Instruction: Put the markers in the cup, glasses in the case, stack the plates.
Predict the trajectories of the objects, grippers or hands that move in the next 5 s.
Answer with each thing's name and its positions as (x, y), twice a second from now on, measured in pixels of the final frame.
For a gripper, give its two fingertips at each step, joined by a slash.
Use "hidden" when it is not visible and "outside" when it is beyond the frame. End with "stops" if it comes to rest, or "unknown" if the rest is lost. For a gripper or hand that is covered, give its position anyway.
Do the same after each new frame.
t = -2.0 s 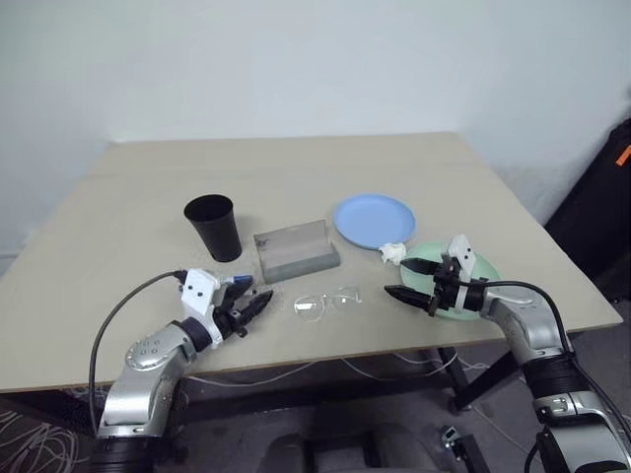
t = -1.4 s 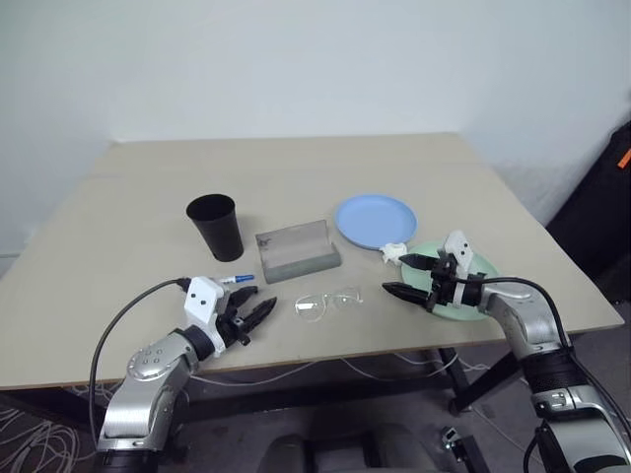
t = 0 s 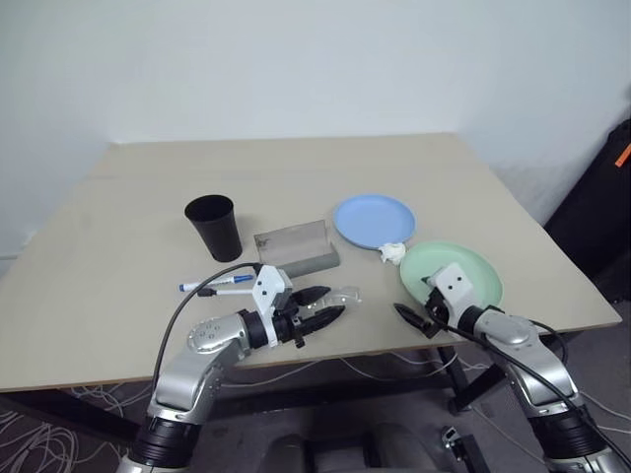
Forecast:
green plate: (451, 280) (451, 280) (456, 277) (451, 234) (388, 201) (380, 220) (376, 219) (373, 218) (368, 218) stops
crumpled white tissue: (392, 253) (392, 253) (392, 253) (392, 253) (389, 254) (387, 254) (385, 254) (385, 253) (388, 247) (390, 225) (381, 211)
left gripper: (331, 289)/(346, 307) (340, 289)/(354, 308) (340, 289)/(354, 308) (338, 286)/(353, 305) (331, 279)/(346, 295) (327, 276)/(344, 293) (331, 270)/(347, 287) stops
right gripper: (393, 304)/(422, 279) (408, 298)/(423, 285) (416, 292)/(423, 287) (415, 254)/(421, 250) (363, 229)/(369, 225) (357, 226)/(372, 200) (396, 247)/(416, 229) (379, 256)/(406, 238) (377, 253)/(396, 240) (383, 229)/(395, 222) (368, 218)/(388, 202)

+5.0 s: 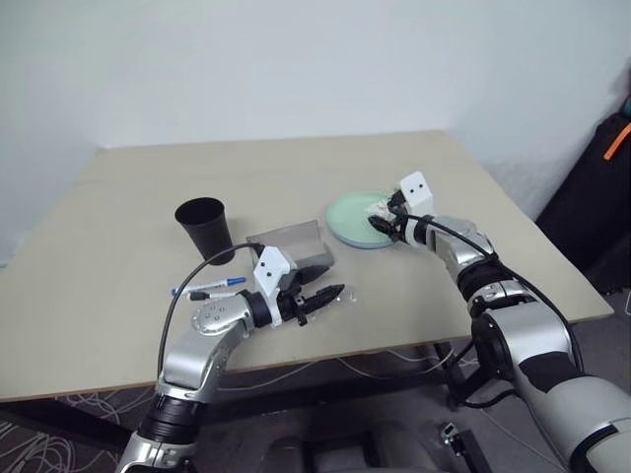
crumpled white tissue: (381, 211) (385, 230) (375, 233) stops
clear eyeglasses: (322, 303) (322, 303) (322, 303) (322, 303) (322, 303) (322, 303) (323, 302) (324, 302) (327, 297) (317, 237) (296, 239)
left gripper: (329, 267)/(345, 285) (326, 272)/(342, 290) (312, 273)/(318, 293) (316, 275)/(317, 295) (325, 287)/(323, 306) (323, 291)/(322, 310) (324, 291)/(323, 305) (324, 293)/(323, 298) (326, 288)/(325, 292) (319, 231)/(317, 235) (299, 234)/(298, 238)
right gripper: (368, 218)/(388, 202) (365, 227)/(389, 210) (366, 272)/(382, 247) (362, 284)/(379, 258) (367, 287)/(386, 262) (369, 297)/(385, 269) (367, 302)/(382, 272) (366, 303)/(382, 273) (367, 299)/(383, 270) stops

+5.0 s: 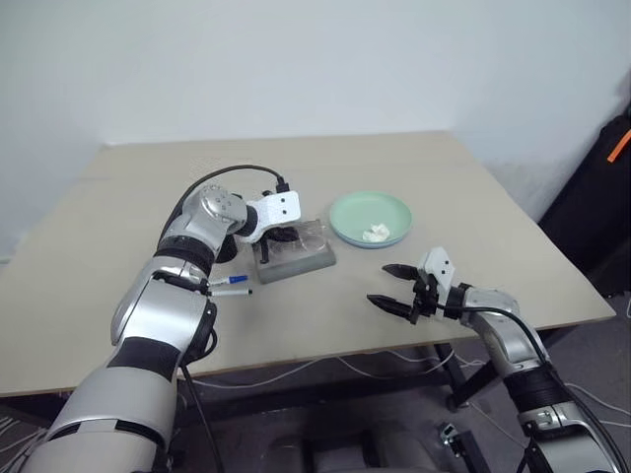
clear eyeglasses: (296, 239) (295, 248) (295, 256) (296, 261) stops
left gripper: (299, 234)/(298, 238) (297, 243)/(296, 248) (295, 253)/(295, 258) (295, 257)/(296, 265) (296, 242)/(301, 263) (297, 219)/(304, 238) (295, 217)/(299, 233) (292, 219)/(295, 233) (285, 231)/(286, 242) (279, 259)/(279, 264) (290, 243)/(291, 248)

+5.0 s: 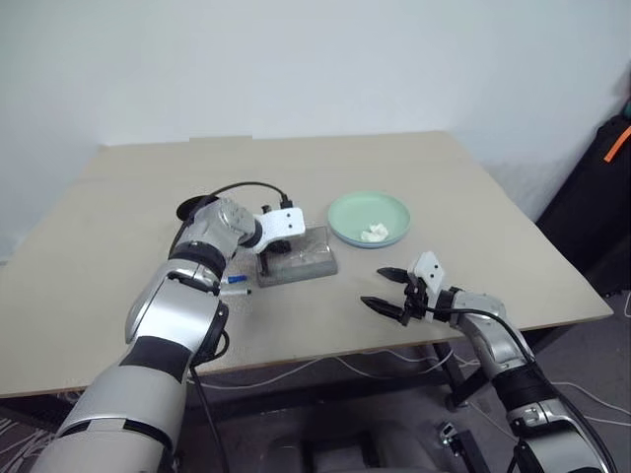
gray glasses case: (295, 256) (295, 256) (295, 259) (296, 266) (295, 268) (295, 270) (296, 271) (298, 271) (295, 260) stops
left gripper: (290, 243)/(291, 248) (290, 205)/(291, 211) (293, 226)/(294, 232) (291, 247)/(292, 251) (290, 253)/(290, 257) (288, 259)/(288, 263) (286, 259)/(286, 263) (290, 258)/(290, 262) (298, 236)/(299, 240) (277, 208)/(278, 212) (288, 232)/(289, 236)
right gripper: (360, 298)/(377, 270) (358, 296)/(374, 268) (360, 297)/(377, 270) (359, 297)/(375, 270) (351, 296)/(366, 268) stops

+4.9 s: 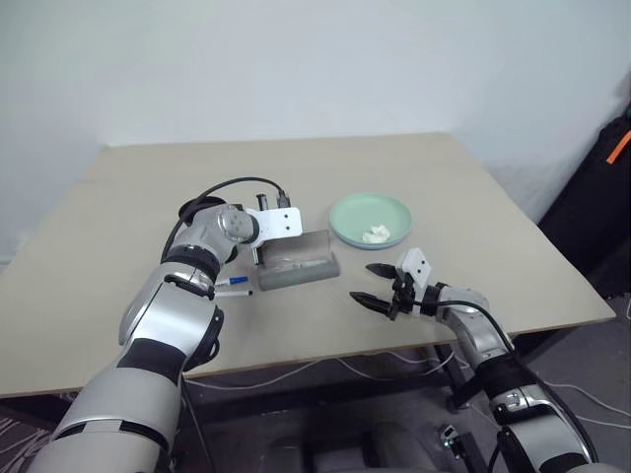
black-capped marker: (221, 294) (221, 294) (221, 294) (221, 294) (221, 294) (220, 296) (219, 300) (218, 302) (264, 212) (229, 171) (205, 184)
left gripper: (287, 226)/(288, 231) (293, 255)/(294, 259) (278, 267)/(277, 275) (251, 271)/(248, 287) (225, 275)/(220, 300) (224, 283)/(220, 304) (224, 290)/(221, 306) (223, 297)/(221, 306) (265, 209)/(268, 216) (226, 167)/(234, 170) (201, 181)/(209, 181)

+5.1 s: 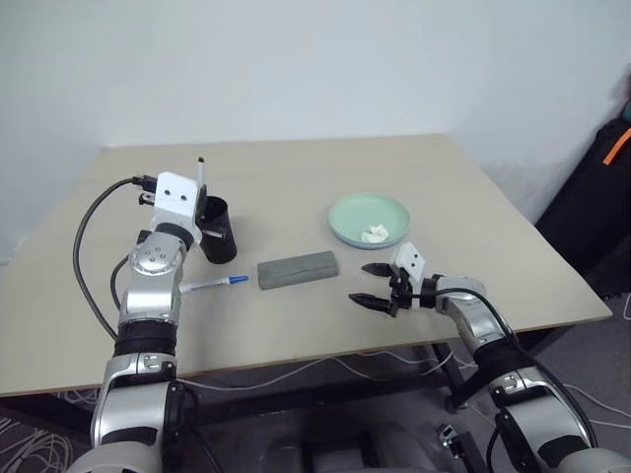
blue-capped marker: (210, 285) (210, 285) (210, 285) (210, 285) (210, 285) (211, 289) (218, 281) (216, 244) (204, 207) (200, 187) hidden
left gripper: (198, 185)/(206, 185) (189, 190)/(224, 192) (231, 169)/(258, 188) (216, 260)/(226, 291) (211, 267)/(212, 301) (207, 282)/(208, 300) (216, 277)/(217, 286) (213, 242)/(217, 249) (202, 208)/(209, 212) (196, 189)/(206, 191) (188, 185)/(222, 194)
right gripper: (348, 296)/(361, 268) (348, 296)/(361, 268) (348, 296)/(361, 268) (343, 298)/(356, 270) (344, 296)/(358, 268) (345, 298)/(359, 271) (341, 292)/(353, 264) (339, 284)/(351, 256) (335, 275)/(346, 247) (331, 267)/(343, 238) (332, 268)/(344, 239)

